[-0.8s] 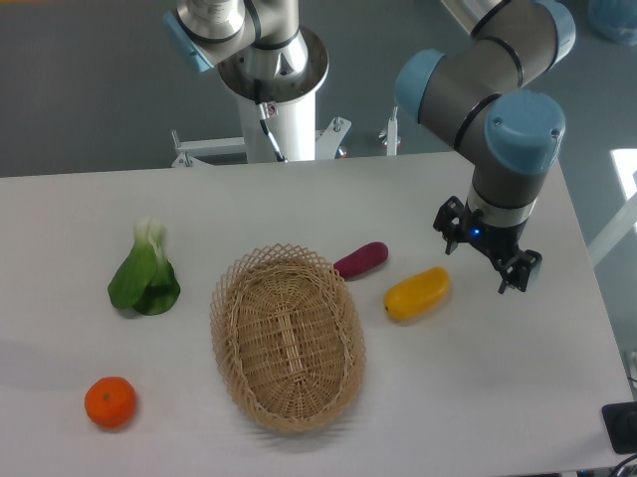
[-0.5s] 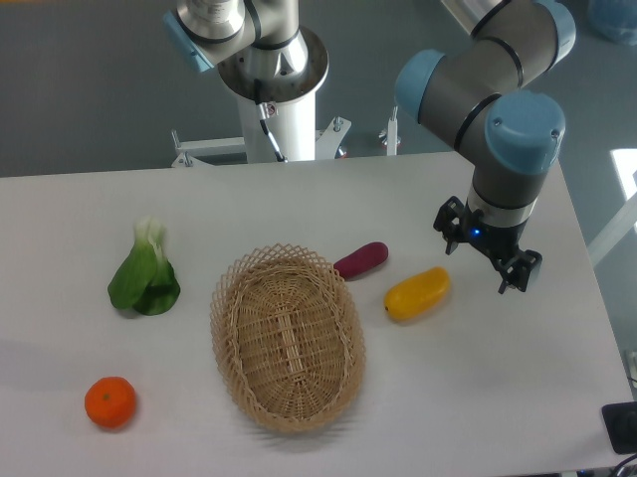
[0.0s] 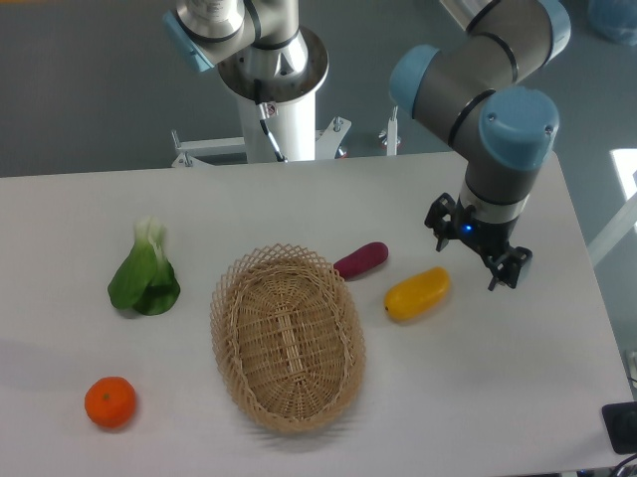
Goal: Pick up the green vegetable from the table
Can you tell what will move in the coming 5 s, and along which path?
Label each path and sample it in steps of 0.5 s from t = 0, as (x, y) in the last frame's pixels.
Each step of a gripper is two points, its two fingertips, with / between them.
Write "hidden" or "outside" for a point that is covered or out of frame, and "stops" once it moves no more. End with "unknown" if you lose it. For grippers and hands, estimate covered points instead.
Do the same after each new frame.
green bok choy: (145, 272) (145, 272) (145, 272) (145, 272) (145, 272) (145, 272) (146, 273) (148, 275) (150, 277) (201, 289) (252, 302)
gripper: (494, 287)/(446, 251) (432, 263)/(382, 233) (334, 258)/(282, 232) (202, 250)/(152, 225) (175, 244)/(124, 223) (181, 249)/(134, 232) (175, 258)/(129, 242) (168, 255)/(131, 245) (161, 254)/(147, 251) (147, 246)/(140, 244) (195, 264)/(186, 263)

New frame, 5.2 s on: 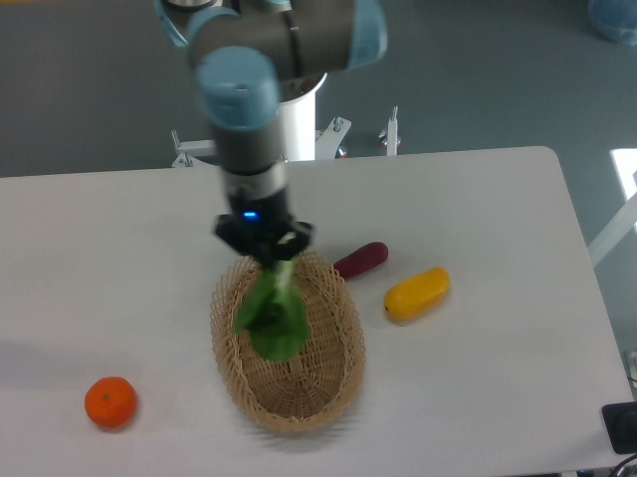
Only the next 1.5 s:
green bok choy: (275, 307) (332, 307) (389, 306) (421, 306)
gripper: (268, 272)/(260, 271) (366, 268)/(358, 266) (416, 278)/(410, 275) (440, 274)/(433, 270)

